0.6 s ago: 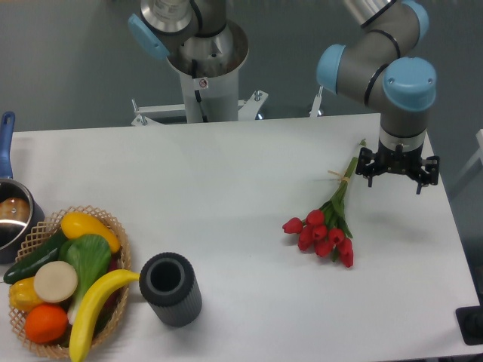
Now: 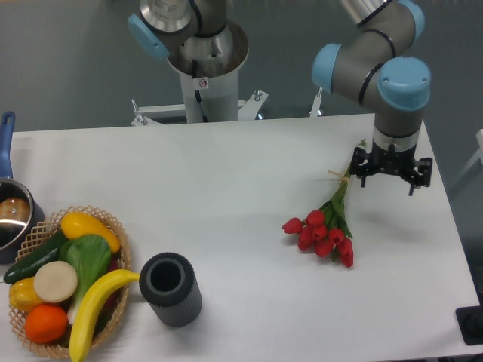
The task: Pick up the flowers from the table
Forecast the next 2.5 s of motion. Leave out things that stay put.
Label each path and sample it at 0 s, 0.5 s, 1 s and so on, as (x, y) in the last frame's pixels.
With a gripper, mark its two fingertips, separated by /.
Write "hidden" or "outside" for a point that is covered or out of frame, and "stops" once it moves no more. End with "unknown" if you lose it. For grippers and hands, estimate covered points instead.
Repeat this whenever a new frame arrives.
bunch of red tulips: (330, 219) (330, 219) (330, 219) (337, 217) (352, 212) (367, 207)
robot gripper: (363, 187)/(411, 195) (342, 191)/(386, 204) (322, 195)/(361, 212) (320, 195)/(352, 213) (341, 192)/(363, 203) (362, 189)/(374, 193)

